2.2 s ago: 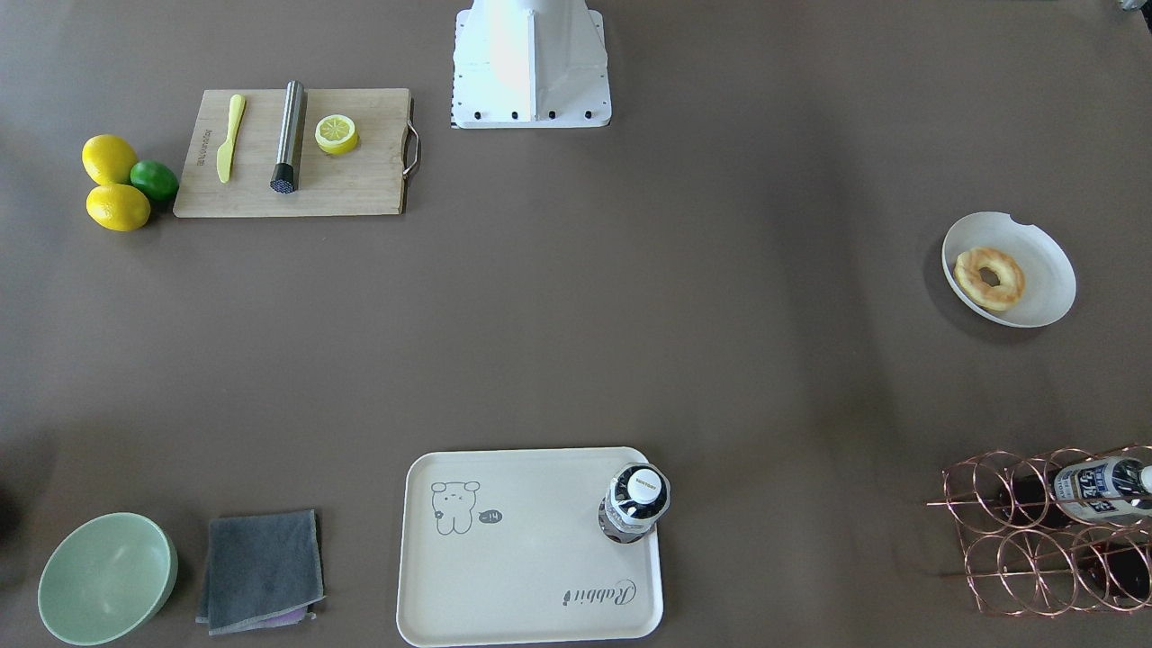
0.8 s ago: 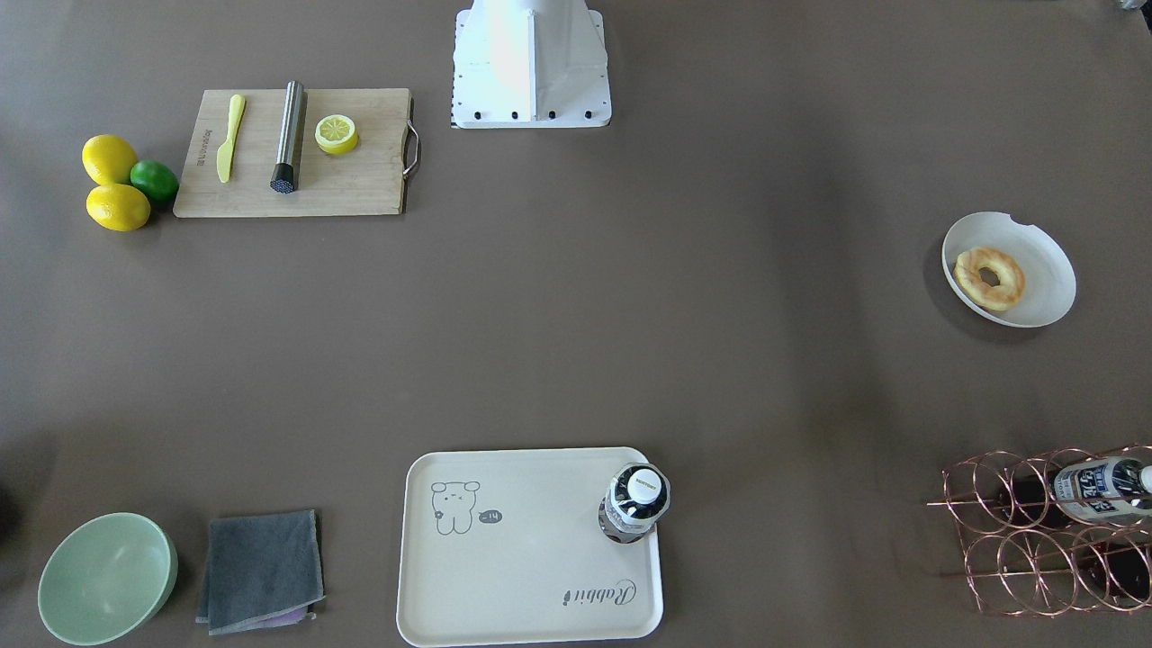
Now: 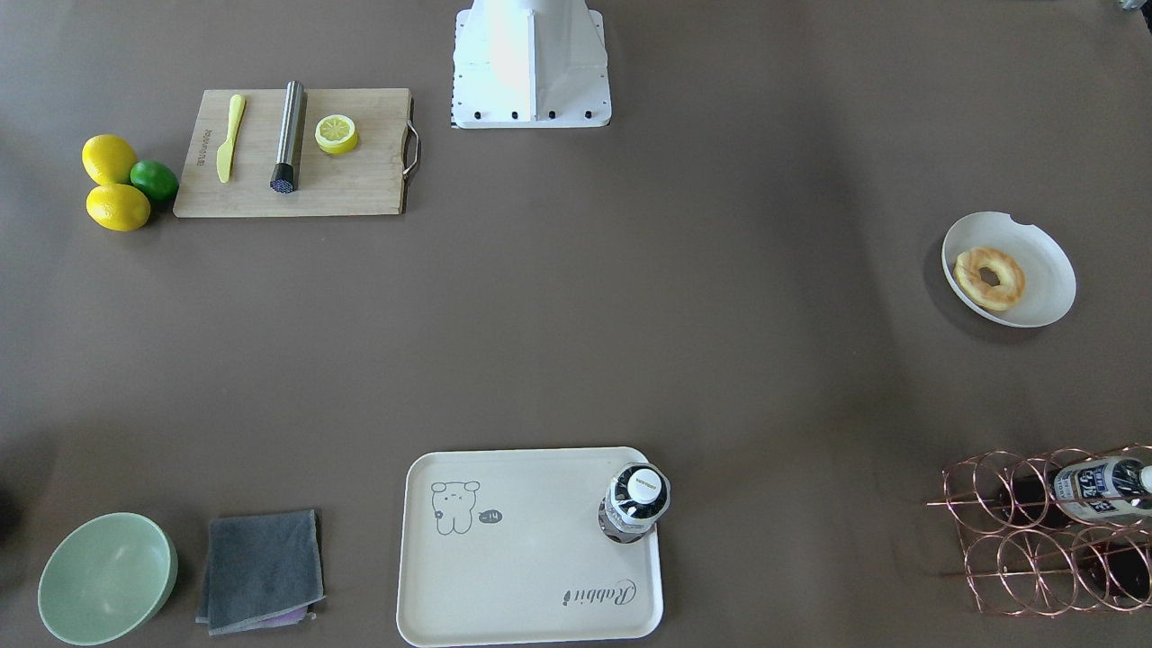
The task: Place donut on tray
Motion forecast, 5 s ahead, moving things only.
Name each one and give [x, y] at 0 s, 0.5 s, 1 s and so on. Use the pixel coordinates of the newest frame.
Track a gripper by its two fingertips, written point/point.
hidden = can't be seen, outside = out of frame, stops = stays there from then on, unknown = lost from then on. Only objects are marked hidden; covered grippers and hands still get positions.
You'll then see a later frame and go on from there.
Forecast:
white shallow bowl: [1008, 270] [1008, 270] [1008, 270] [1010, 270] [1011, 270] [999, 256] [975, 250] [946, 248] [833, 240] [660, 228] [488, 216]
golden donut: [988, 277] [988, 277] [988, 277] [991, 277] [993, 277] [982, 263] [959, 259] [930, 258] [819, 251] [651, 241] [483, 230]
robot's left gripper: outside outside/[1141, 249] [1143, 293]/[1088, 282] [1106, 284]/[1061, 272] [1083, 280]/[1064, 274] [1059, 267]/[1058, 267] [1051, 257]/[1049, 257] [952, 246]/[950, 245] [777, 239]/[775, 239] [591, 218]/[589, 218] [524, 204]/[522, 204]
robot's right gripper: outside outside outside outside outside outside outside outside [140, 218]/[80, 219] [275, 200]/[216, 203] [330, 185]/[276, 188]

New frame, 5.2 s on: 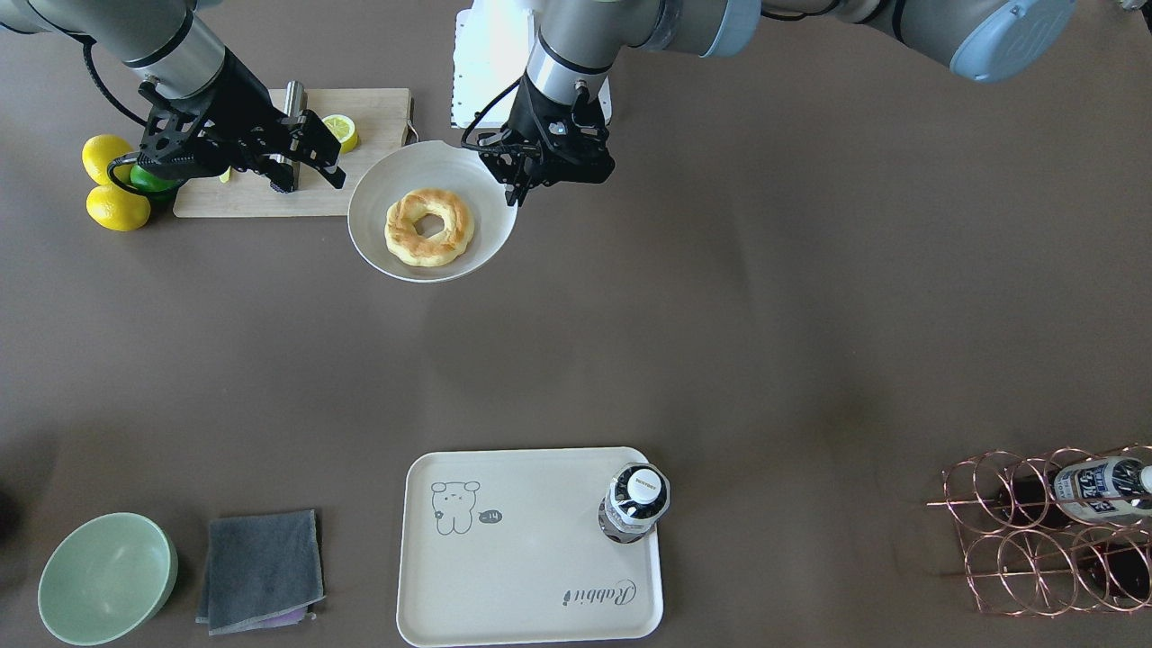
white shallow bowl: [432, 212] [428, 207] [424, 202] [427, 204] [428, 211] [420, 230] [427, 382] [451, 466] [483, 510] [515, 554] [515, 554]
golden donut: [428, 227] [424, 223] [420, 218] [422, 226] [425, 238] [425, 257] [427, 411] [449, 495] [481, 539] [513, 583] [513, 583]
robot's left gripper: [515, 200]/[512, 200] [508, 196]/[505, 196] [506, 192]/[503, 192] [507, 192]/[504, 191] [526, 193]/[519, 192] [659, 204]/[596, 189] [782, 218]/[713, 198] [839, 207]/[770, 186] [850, 203]/[782, 183] [850, 207]/[782, 187] [875, 216]/[807, 195]
robot's right gripper: [344, 180]/[295, 183] [360, 179]/[326, 180] [360, 184]/[336, 184] [365, 183]/[362, 183] [363, 186]/[361, 185] [353, 211]/[351, 210] [360, 334]/[358, 333] [417, 463]/[415, 461] [455, 503]/[452, 500] [448, 498]/[410, 474] [287, 466]/[238, 441]

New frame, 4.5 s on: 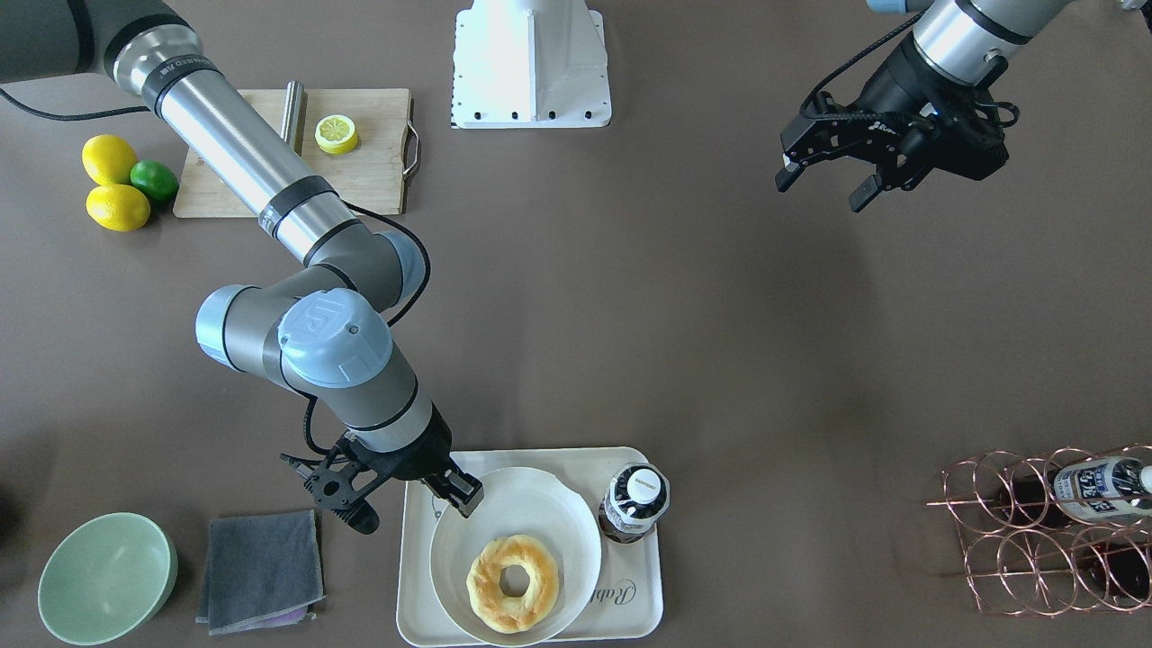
robot's left gripper: [850, 207]/[782, 187] [875, 216]/[807, 195] [1012, 259]/[938, 237] outside/[1129, 269] outside outside outside stops
robot's right gripper: [448, 498]/[410, 474] [287, 466]/[238, 441] [25, 390]/outside outside outside outside outside outside outside stops

